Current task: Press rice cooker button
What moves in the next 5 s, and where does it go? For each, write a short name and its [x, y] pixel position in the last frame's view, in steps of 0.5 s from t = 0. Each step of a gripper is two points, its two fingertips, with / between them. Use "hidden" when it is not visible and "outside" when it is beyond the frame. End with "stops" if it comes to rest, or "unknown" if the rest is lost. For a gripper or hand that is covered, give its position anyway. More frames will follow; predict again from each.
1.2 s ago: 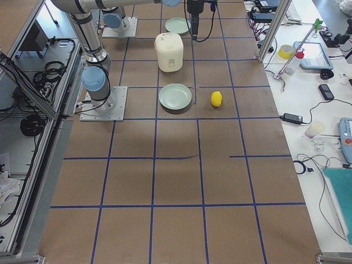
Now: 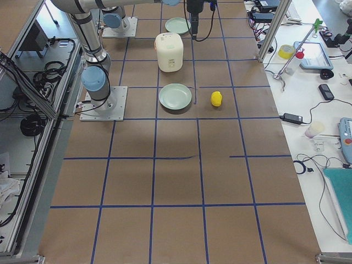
black robot gripper: [194, 40]/[194, 39] [194, 40]/[194, 39] [192, 41]/[192, 40] [183, 40]/[183, 39] [176, 40]/[176, 39] [172, 44]/[172, 43] [170, 46]/[170, 45] [168, 47]/[168, 46] [169, 47]/[169, 46] [171, 47]/[171, 46] [174, 46]/[174, 44]

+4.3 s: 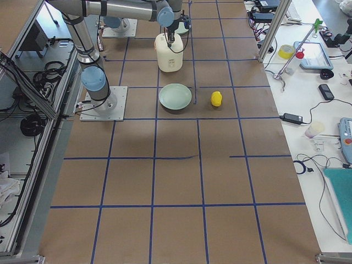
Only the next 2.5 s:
white rice cooker lid: [169, 41] [169, 40] [169, 39] [169, 33] [168, 27] [168, 22]
black robot gripper: [169, 47]/[169, 46] [172, 46]/[172, 45] [175, 45]/[175, 44] [183, 44]/[183, 43] [191, 43]/[191, 42] [197, 43]/[197, 42]

